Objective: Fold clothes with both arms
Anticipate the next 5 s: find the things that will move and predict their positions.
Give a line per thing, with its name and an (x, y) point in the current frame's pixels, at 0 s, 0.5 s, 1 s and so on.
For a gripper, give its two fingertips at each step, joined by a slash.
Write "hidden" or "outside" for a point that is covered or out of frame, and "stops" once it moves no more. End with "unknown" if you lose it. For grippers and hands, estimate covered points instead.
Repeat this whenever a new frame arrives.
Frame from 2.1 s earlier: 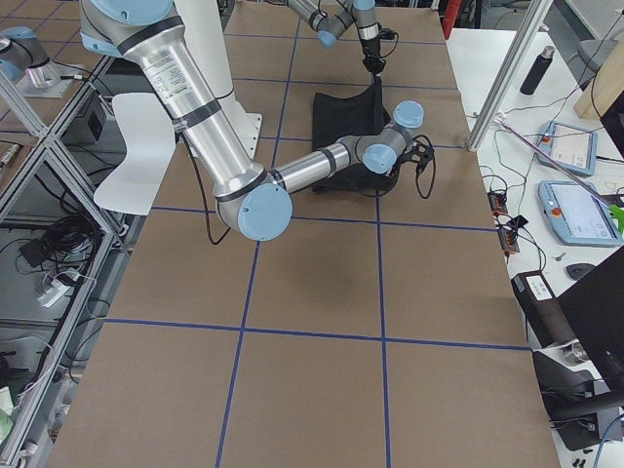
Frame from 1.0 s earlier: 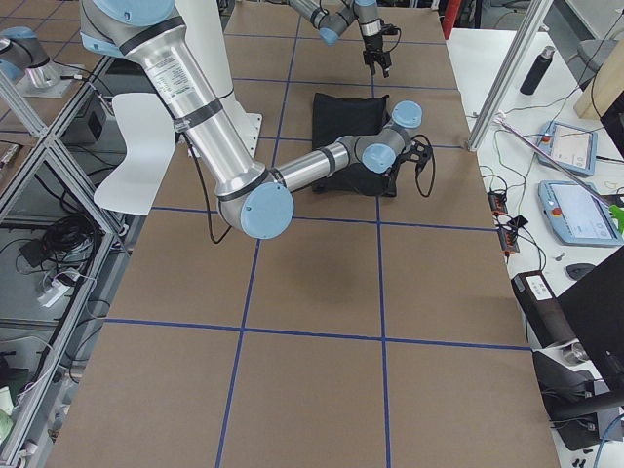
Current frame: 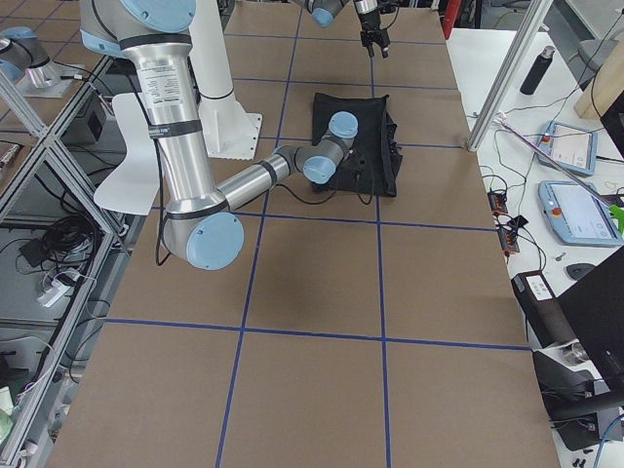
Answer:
black garment: (355, 143) (355, 143) (355, 143) (355, 143) (354, 143) (353, 143) (329, 142) (317, 144) (306, 145) stops
robot's left gripper: (373, 58)/(385, 59) (372, 57)/(384, 57) (372, 57)/(384, 57) (372, 57)/(384, 57) (372, 56)/(385, 57) (372, 57)/(384, 57) (371, 57)/(384, 58) (370, 58)/(382, 60) (361, 67)/(372, 69) (333, 84)/(342, 89) (325, 83)/(333, 88)
robot's right gripper: (333, 168)/(325, 188) (316, 178)/(309, 197) (315, 184)/(310, 198) (316, 187)/(314, 193) (317, 188)/(317, 190) (306, 174)/(306, 175) (257, 141)/(257, 142) (235, 126)/(233, 131) (272, 117)/(264, 137) (307, 117)/(298, 139) (312, 114)/(303, 137)

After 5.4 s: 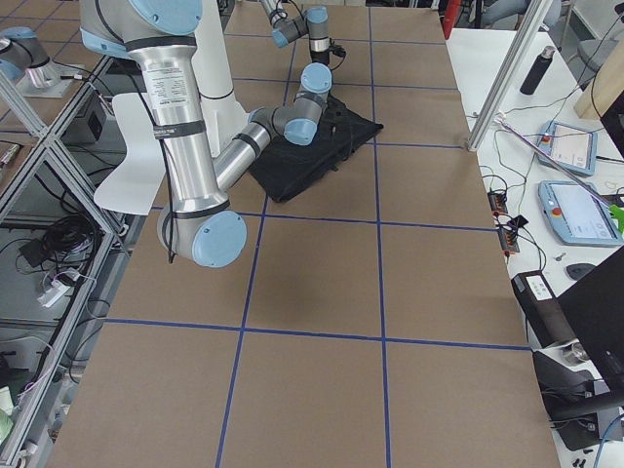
black garment: (306, 145) (306, 145) (308, 145) (310, 144) (314, 143) (330, 141) (347, 140) (357, 139) stops
robot's left gripper: (319, 90)/(327, 95) (318, 93)/(326, 99) (318, 95)/(326, 101) (322, 99)/(323, 100) (336, 94)/(336, 94) (370, 97)/(370, 97) (401, 104)/(401, 104) (414, 106)/(414, 106) (415, 99)/(421, 100) (397, 83)/(409, 86) (380, 70)/(391, 73)
robot's right gripper: (311, 115)/(303, 137) (310, 115)/(302, 137) (310, 115)/(302, 138) (310, 115)/(302, 138) (312, 114)/(303, 137) (317, 113)/(308, 135) (321, 112)/(312, 135) (323, 114)/(314, 137) (326, 119)/(317, 141) (319, 127)/(314, 147) (312, 135)/(312, 150)

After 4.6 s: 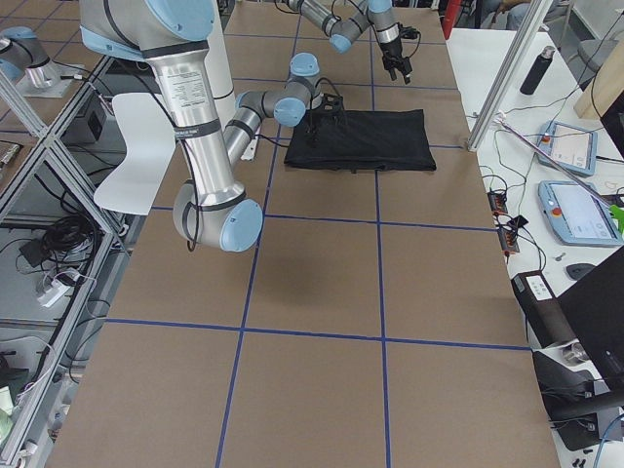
robot's left gripper: (394, 81)/(406, 84) (380, 70)/(390, 73) stops
robot's right gripper: (318, 127)/(314, 147) (312, 136)/(313, 151) (307, 144)/(311, 157) (304, 150)/(308, 162) (303, 156)/(308, 167) (305, 159)/(310, 171) (309, 162)/(313, 174) (310, 170)/(315, 182) (311, 163)/(316, 177) (321, 152)/(326, 165) (325, 152)/(330, 164)

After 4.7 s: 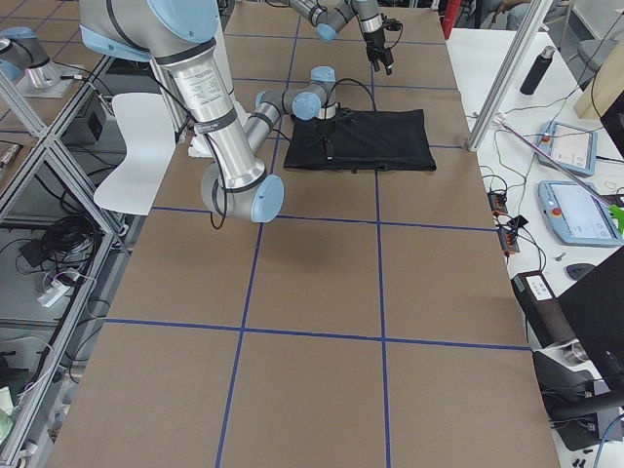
robot's right gripper: (324, 150)/(329, 163) (326, 155)/(331, 167) (327, 159)/(332, 171) (328, 164)/(334, 176) (331, 172)/(337, 184) (332, 163)/(338, 176) (330, 152)/(337, 165) (333, 155)/(339, 167) (335, 161)/(341, 173) (342, 171)/(348, 183) (348, 164)/(354, 178)

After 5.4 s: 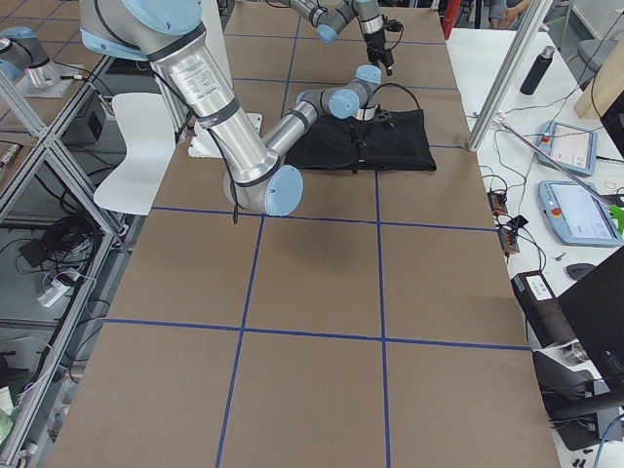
robot's right gripper: (352, 151)/(358, 166) (360, 153)/(366, 167) (364, 162)/(370, 176) (372, 167)/(378, 182) (380, 160)/(385, 176) (391, 151)/(398, 166) (396, 162)/(403, 177) (398, 165)/(405, 180) (402, 168)/(410, 183) (402, 156)/(408, 172) (384, 141)/(384, 160)

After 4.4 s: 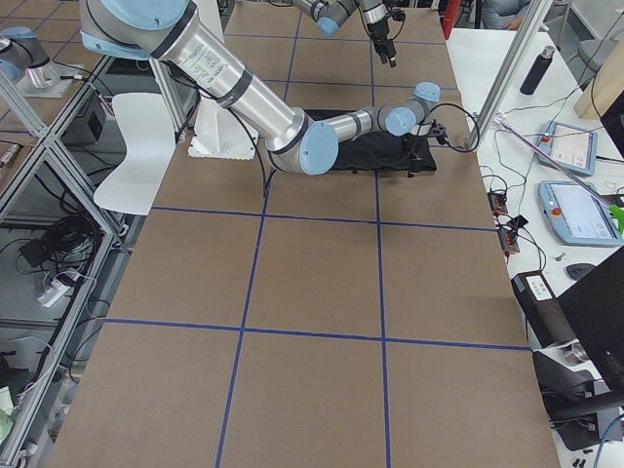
robot's left gripper: (385, 64)/(393, 68) (382, 64)/(389, 66) (354, 73)/(362, 74) (320, 88)/(329, 88) (298, 101)/(306, 103) (291, 107)/(299, 110) (290, 109)/(297, 113) (291, 111)/(297, 114) stops
robot's right gripper: (403, 161)/(409, 176) (389, 142)/(390, 160) (358, 136)/(355, 157) (338, 130)/(333, 152) (335, 127)/(330, 148) stops

